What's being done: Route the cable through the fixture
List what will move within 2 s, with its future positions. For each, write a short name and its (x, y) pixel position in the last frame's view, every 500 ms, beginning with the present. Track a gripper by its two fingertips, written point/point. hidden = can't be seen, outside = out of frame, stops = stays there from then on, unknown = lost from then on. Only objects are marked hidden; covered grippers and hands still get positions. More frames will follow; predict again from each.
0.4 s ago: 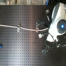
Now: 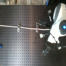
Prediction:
white cable with colored marks: (28, 28) (30, 28) (31, 28) (30, 28) (30, 28)
robot's right gripper: (51, 31)/(51, 30) (55, 32)/(56, 31) (56, 32)/(56, 32) (53, 31)/(53, 31) (54, 30)/(55, 29)

